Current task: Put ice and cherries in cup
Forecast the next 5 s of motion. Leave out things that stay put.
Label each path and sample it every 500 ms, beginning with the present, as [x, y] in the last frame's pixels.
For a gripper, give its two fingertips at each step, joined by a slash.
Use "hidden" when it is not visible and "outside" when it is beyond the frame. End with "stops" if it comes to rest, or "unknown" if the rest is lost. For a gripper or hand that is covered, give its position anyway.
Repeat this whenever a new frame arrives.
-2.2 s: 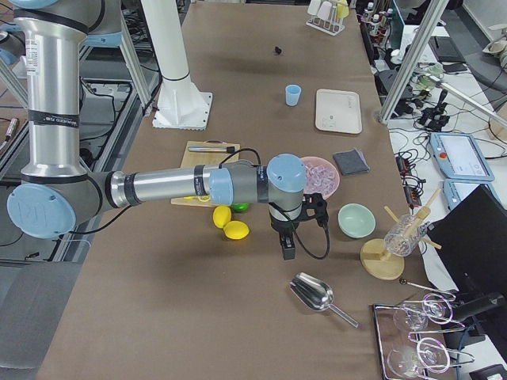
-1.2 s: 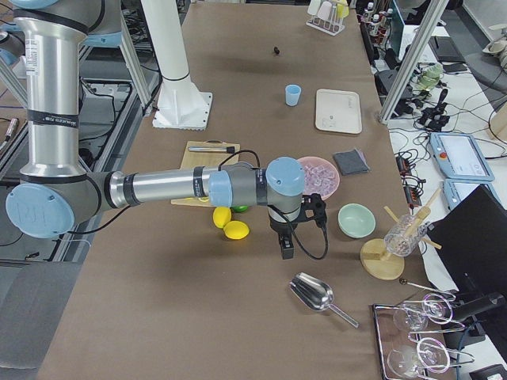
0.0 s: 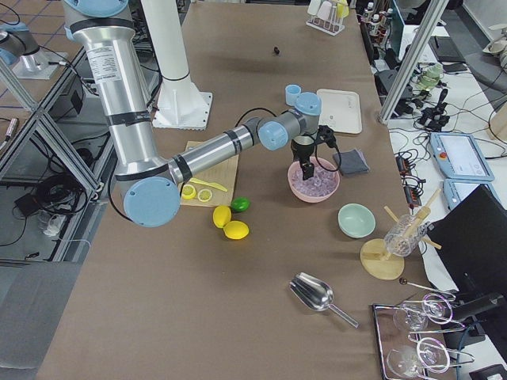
clear ice cube: [302, 177] [302, 177] [302, 177] [301, 177] [300, 176] [301, 153] [302, 116] [303, 95] hidden hidden hidden
right gripper: [308, 180]/[304, 177] [305, 180]/[303, 176] [303, 180]/[302, 176] [302, 178]/[301, 175] [301, 177]/[300, 174] [301, 154]/[301, 152] [301, 117]/[301, 115] [301, 94]/[301, 92] [298, 91]/[297, 87] [295, 87]/[294, 83] [298, 95]/[297, 91]

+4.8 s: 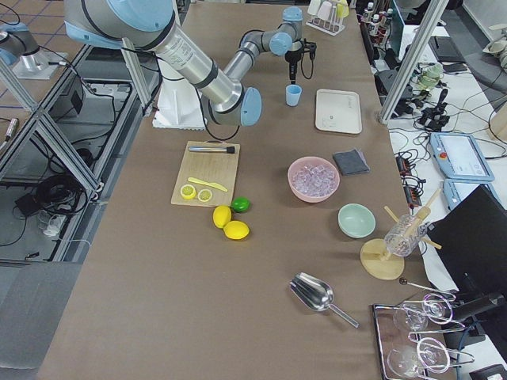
right gripper: [293, 85]/[292, 81] [306, 112]/[304, 108] [314, 140]/[311, 135] [316, 171]/[310, 164] [315, 191]/[308, 182] [312, 195]/[306, 187] [310, 195]/[305, 188] [309, 194]/[304, 188] [308, 192]/[304, 187] [307, 189]/[304, 185] [307, 187]/[302, 182]

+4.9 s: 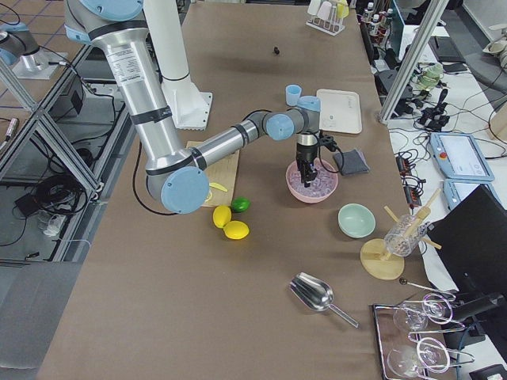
right gripper: [307, 187]/[303, 182] [307, 189]/[301, 183] [306, 192]/[300, 185] [306, 192]/[299, 185] [305, 191]/[298, 184] [305, 191]/[299, 185] [305, 192]/[300, 187] [305, 191]/[301, 187] [308, 184]/[302, 176] [313, 178]/[306, 171] [318, 175]/[314, 172]

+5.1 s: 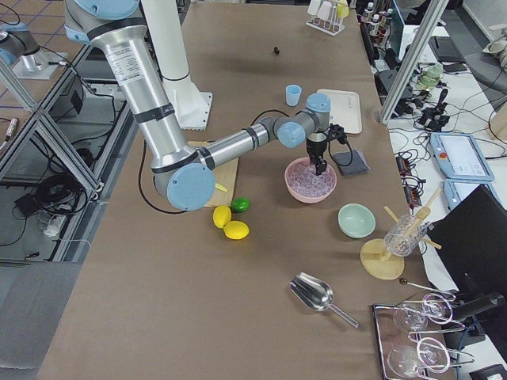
clear ice cube: [318, 180] [318, 180] [318, 180] [316, 179] [315, 177] [314, 158] [310, 127] [300, 94] hidden hidden hidden
right gripper: [319, 175]/[315, 172] [319, 179]/[315, 175] [319, 183]/[315, 178] [318, 181]/[314, 176] [316, 178]/[313, 175] [315, 159]/[313, 156] [310, 128]/[308, 125] [300, 95]/[300, 92] [297, 90]/[296, 88] [295, 90]/[294, 87] [300, 107]/[296, 101]

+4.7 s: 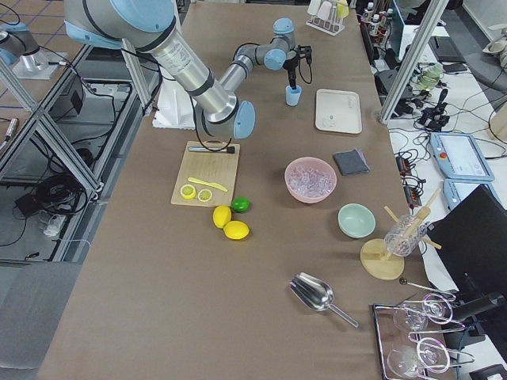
clear ice cube: [304, 192] [304, 192] [304, 192] [304, 192] [304, 192] [304, 192] [304, 192] [305, 179] [310, 145] [301, 110] [294, 89]
right gripper: [294, 90]/[293, 87] [303, 115]/[297, 108] [310, 145]/[301, 134] [313, 184]/[302, 172] [311, 190]/[301, 179] [308, 195]/[301, 186] [307, 197]/[301, 190] [307, 181]/[303, 177] [311, 147]/[308, 144] [302, 112]/[301, 109] [294, 90]/[294, 87]

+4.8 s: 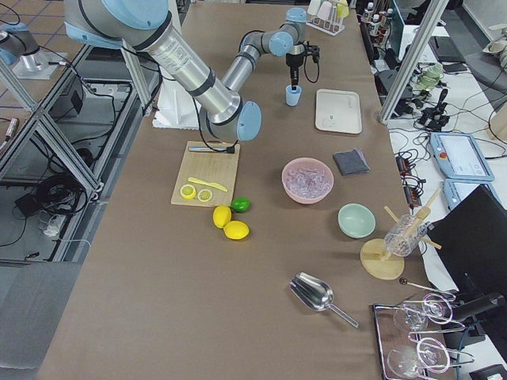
right gripper: [294, 90]/[294, 87] [295, 91]/[295, 87] [296, 91]/[295, 88] [306, 115]/[305, 112] [324, 159]/[322, 156] [340, 203]/[338, 199] [316, 229]/[315, 225] [293, 255]/[292, 250] [270, 279]/[270, 275] stops
left gripper: outside outside outside outside outside [299, 17]/[298, 15] [293, 26]/[293, 23] [288, 34]/[287, 32] [282, 43]/[282, 40] [280, 49]/[280, 46] [278, 55]/[278, 52]

